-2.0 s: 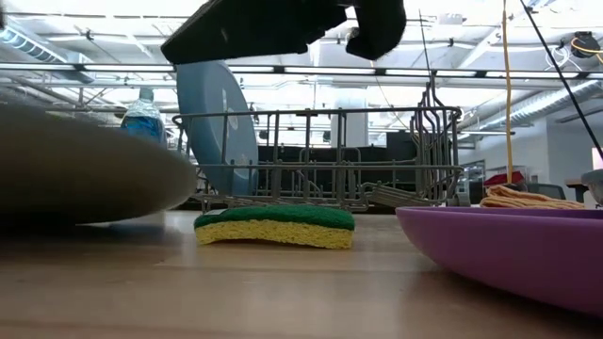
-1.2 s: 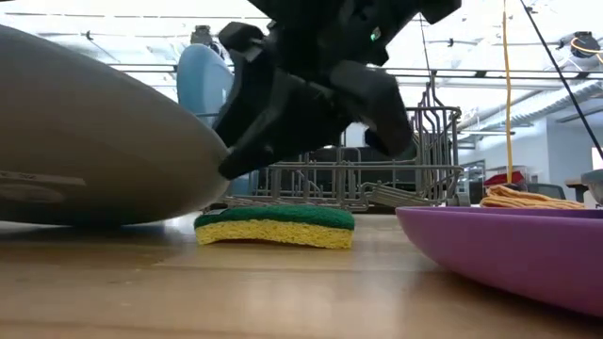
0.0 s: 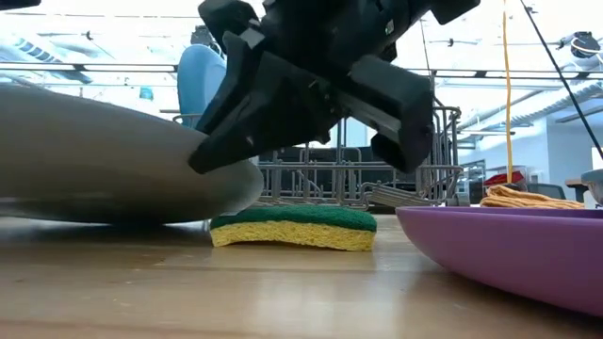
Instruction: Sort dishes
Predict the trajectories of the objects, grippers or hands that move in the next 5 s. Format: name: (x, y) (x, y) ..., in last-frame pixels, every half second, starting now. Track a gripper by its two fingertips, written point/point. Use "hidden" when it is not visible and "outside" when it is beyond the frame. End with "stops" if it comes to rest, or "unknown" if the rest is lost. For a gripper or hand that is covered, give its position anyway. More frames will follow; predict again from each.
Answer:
gray plate: (89, 156) (92, 169) (87, 185) (70, 209) (57, 228) (57, 227) (57, 226) (60, 227) (63, 226) (67, 226) (71, 225)
pale green plate: (89, 149) hidden hidden hidden (74, 149) (99, 87) (126, 57) (97, 133) (90, 143) (99, 109) (108, 75)
green and yellow sponge: (293, 228) (293, 228) (293, 228) (293, 228) (293, 228) (293, 228) (294, 228) (297, 228) (301, 228) (305, 228) (310, 228)
gray wire dish rack: (318, 158) (315, 158) (311, 159) (306, 161) stops
blue plate: (218, 124) (221, 127) (224, 129) (227, 133) (229, 136) (229, 136) hidden (229, 136) stops
shallow purple bowl: (565, 256) (565, 256) (565, 256) (565, 256) (565, 256) (565, 256) (565, 256) (565, 256) (562, 259) (557, 263) (551, 266)
robot's right gripper: (192, 157)/(189, 152) (185, 148)/(181, 143) (184, 149)/(181, 143) (179, 138)/(176, 132) (175, 131)/(168, 120) outside outside outside (230, 165)/(207, 129) (186, 200)/(180, 181) (193, 48)/(193, 47)

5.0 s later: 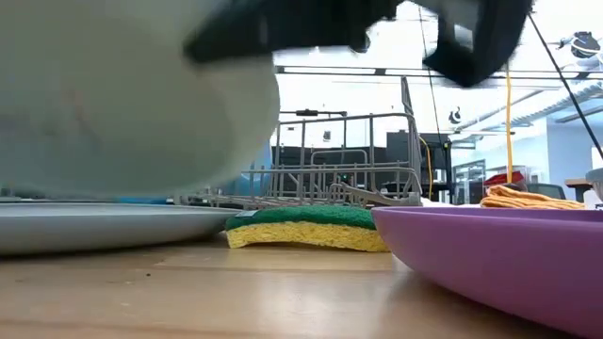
pale green plate: (108, 75) (139, 11) (159, 17) (194, 11) (235, 27) (271, 72) (262, 97) (254, 101) (260, 106) (259, 117) (259, 125)
robot's left gripper: outside outside outside outside outside (287, 13)/(287, 13) (281, 40)/(281, 40) (275, 44)/(275, 44) (283, 50)/(283, 50) (288, 71)/(289, 71) (280, 75)/(283, 74)
robot's right gripper: (193, 48)/(193, 47) outside outside outside outside outside outside stops

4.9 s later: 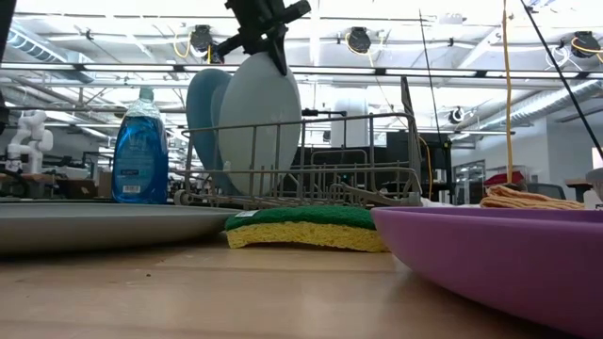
gray plate: (71, 225) (71, 225) (71, 225) (71, 225) (71, 225) (71, 225) (71, 225) (71, 225) (71, 224) (76, 221) (83, 215)
pale green plate: (259, 125) (258, 125) (258, 131) (259, 133) (258, 133) (247, 134) (243, 136) stops
robot's left gripper: (282, 74)/(285, 73) (281, 69)/(285, 68) (265, 64)/(275, 61) (259, 41)/(269, 36) (279, 57)/(287, 52) (241, 56)/(249, 57) outside (111, 61)/(85, 38) outside (40, 228)/outside (44, 293)/outside

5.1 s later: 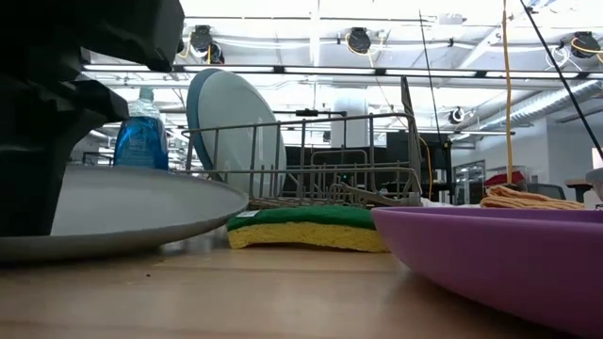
gray plate: (85, 214) (123, 185) (161, 105) (228, 14) (270, 27) (203, 121) (60, 203) (57, 215) (47, 218) (66, 218) (86, 219)
green and yellow sponge: (311, 228) (343, 227) stops
robot's left gripper: (43, 298)/outside (55, 259)/(55, 259) outside outside outside outside outside (128, 45)/(128, 45) outside outside outside

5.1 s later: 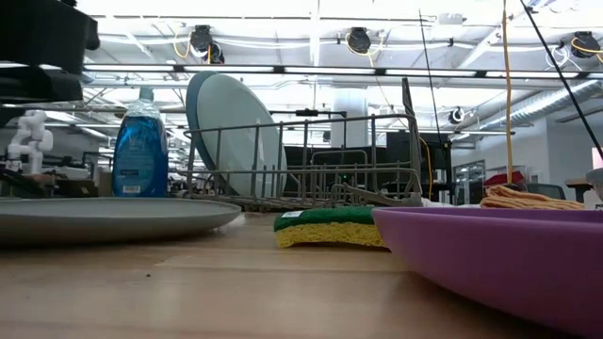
gray plate: (89, 219) (142, 146) (194, 73) (247, 0) (278, 29) (281, 91) (276, 122) (277, 130) stops
robot's left gripper: outside outside outside outside outside (275, 25)/(275, 25) (268, 54)/(268, 54) (276, 67)/(276, 67) (274, 63)/(274, 63) (276, 59)/(276, 58) (276, 59)/(276, 57)
robot's right gripper: outside outside outside outside outside outside outside outside outside outside (287, 41)/(294, 37)

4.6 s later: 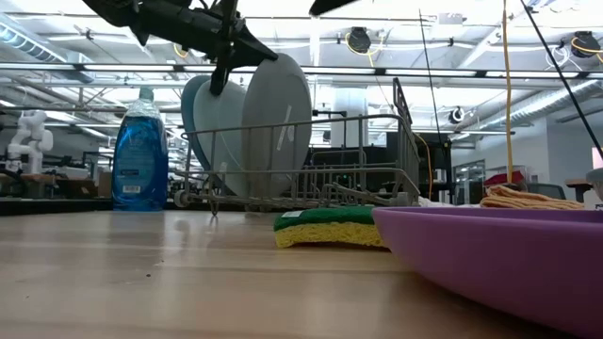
gray plate: (276, 131) (273, 130) (271, 130) (266, 122) (259, 103) (268, 131) (267, 135) (253, 138) (249, 141) stops
robot's left gripper: (276, 59)/(276, 58) (276, 58)/(276, 56) (276, 57)/(277, 55) (276, 55)/(278, 44) (262, 18)/(262, 4) (260, 44)/(263, 32) outside outside outside outside (264, 1)/outside
robot's right gripper: (313, 13)/(316, 8) (288, 47)/(296, 43) (289, 60)/(298, 58) (286, 75)/(295, 73) (277, 73)/(287, 73) (275, 69)/(285, 70) (273, 70)/(283, 70) (250, 87)/(260, 87) (231, 45)/(240, 48) (265, 7)/(271, 13) outside

